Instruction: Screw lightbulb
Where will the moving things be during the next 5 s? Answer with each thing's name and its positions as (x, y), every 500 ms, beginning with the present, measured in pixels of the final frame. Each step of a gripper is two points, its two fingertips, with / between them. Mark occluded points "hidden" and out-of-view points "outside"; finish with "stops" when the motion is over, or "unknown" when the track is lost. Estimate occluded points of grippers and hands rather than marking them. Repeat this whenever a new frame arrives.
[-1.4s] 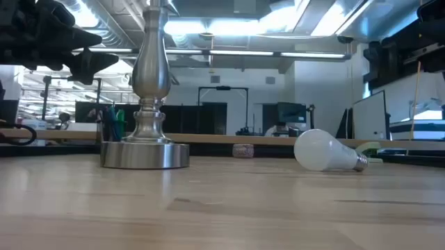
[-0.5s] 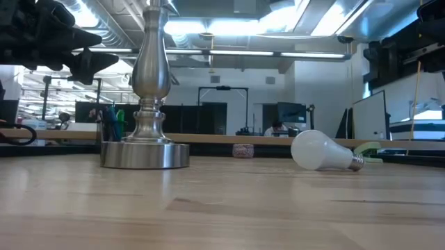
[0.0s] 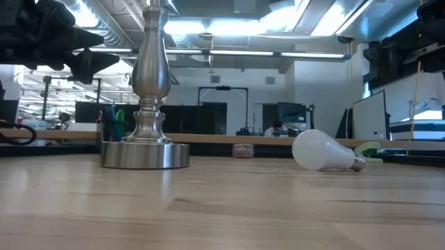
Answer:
robot's left gripper: (119, 61)/(106, 44) (120, 34)/(108, 4) outside outside outside (210, 124)/(229, 81) (156, 173)/(179, 159) (195, 155)/(217, 145) (227, 128)/(247, 111) stops
robot's right gripper: (419, 35)/(365, 61) (419, 35)/(365, 61) (416, 33)/(364, 59) (419, 30)/(365, 57) outside/(365, 44) (415, 15)/(367, 60) (408, 24)/(365, 68) (402, 44)/(363, 83) (408, 61)/(368, 98) (386, 95)/(352, 120) (366, 158)/(342, 156)

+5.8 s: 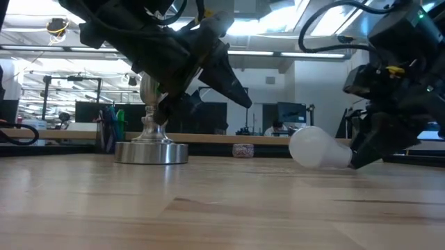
white light bulb: (322, 150) (313, 136) (302, 118) (299, 112) (299, 112) (299, 112) (297, 107) (296, 103) (297, 100) (297, 95) (298, 86)
robot's left gripper: (227, 127)/(248, 107) (237, 123)/(257, 98) (240, 119)/(260, 95) (241, 119)/(260, 95) (237, 124)/(265, 88) (236, 124)/(266, 84) (238, 123)/(268, 80) (252, 101)/(279, 53) (259, 90)/(286, 41) (262, 118)/(300, 80) (277, 110)/(313, 67)
robot's right gripper: (354, 164)/(348, 163) (345, 155)/(339, 155) (331, 134)/(326, 136) (330, 133)/(325, 136) (330, 134)/(325, 136) (330, 134)/(325, 136) (327, 130)/(322, 132) (326, 125)/(321, 128) (326, 122)/(320, 126) (329, 120)/(323, 125) (330, 112)/(322, 117)

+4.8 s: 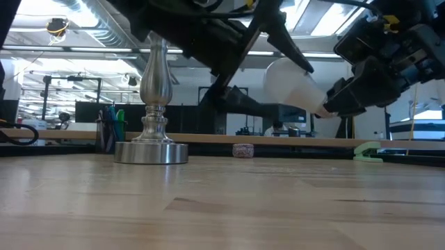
white light bulb: (296, 87) (300, 84) (300, 85) (299, 86) (296, 81) (293, 57) hidden hidden hidden hidden hidden
robot's left gripper: (273, 115)/(310, 74) (289, 91)/(322, 44) (289, 102)/(320, 55) (280, 116)/(315, 73) (288, 105)/(310, 77) (276, 46)/(296, 8) outside outside outside outside outside
robot's right gripper: (328, 112)/(321, 117) (330, 111)/(323, 116) (330, 111)/(323, 116) (330, 112)/(323, 117) (331, 111)/(321, 118) (378, 71)/(354, 90) outside/(315, 19) (259, 30)/(256, 44) (216, 62)/(215, 75) (203, 41)/(203, 57) outside

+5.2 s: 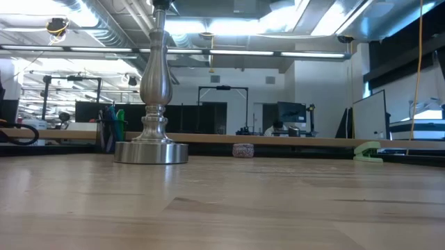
brushed metal lamp: (154, 96) (154, 96) (154, 96) (154, 96) (154, 96) (154, 96) (155, 96) (157, 90) (161, 74) (161, 69) (162, 67)
robot's right gripper: outside outside outside outside outside/(247, 7) (186, 82)/(192, 91) (144, 110)/(157, 116) (145, 113)/(153, 115) (153, 84)/(159, 89) (151, 76)/(158, 82) (151, 73)/(158, 80)

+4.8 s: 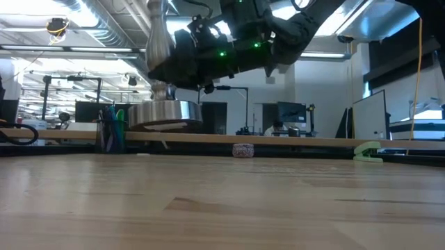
brushed metal lamp: (162, 67) (162, 67) (164, 76) (166, 86) (169, 92) (171, 91) (174, 91) (177, 92) (181, 95) stops
robot's right gripper: (151, 76)/(158, 82) (151, 72)/(158, 79) (146, 54)/(146, 64) (152, 63)/(148, 70) (163, 105)/(169, 106) (166, 106)/(173, 108) (162, 97)/(169, 100) (162, 103)/(176, 109) (185, 72)/(197, 81) (203, 44)/(207, 56) (219, 34)/(218, 45)

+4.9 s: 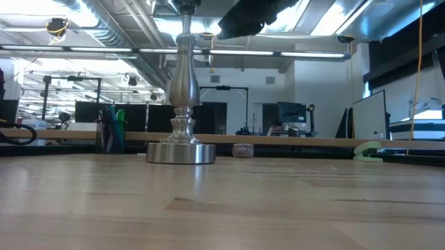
brushed metal lamp: (183, 97) (183, 97) (183, 97) (183, 97) (182, 96) (182, 96) (180, 95) (179, 92) (179, 86) (180, 81) (181, 75)
robot's right gripper: (220, 30)/(219, 41) (219, 58)/(222, 66) (204, 77)/(210, 89) (179, 115)/(189, 121) (168, 119)/(178, 123) (166, 107)/(170, 111) (165, 101)/(166, 106) (165, 101)/(166, 106) (166, 84)/(168, 90) stops

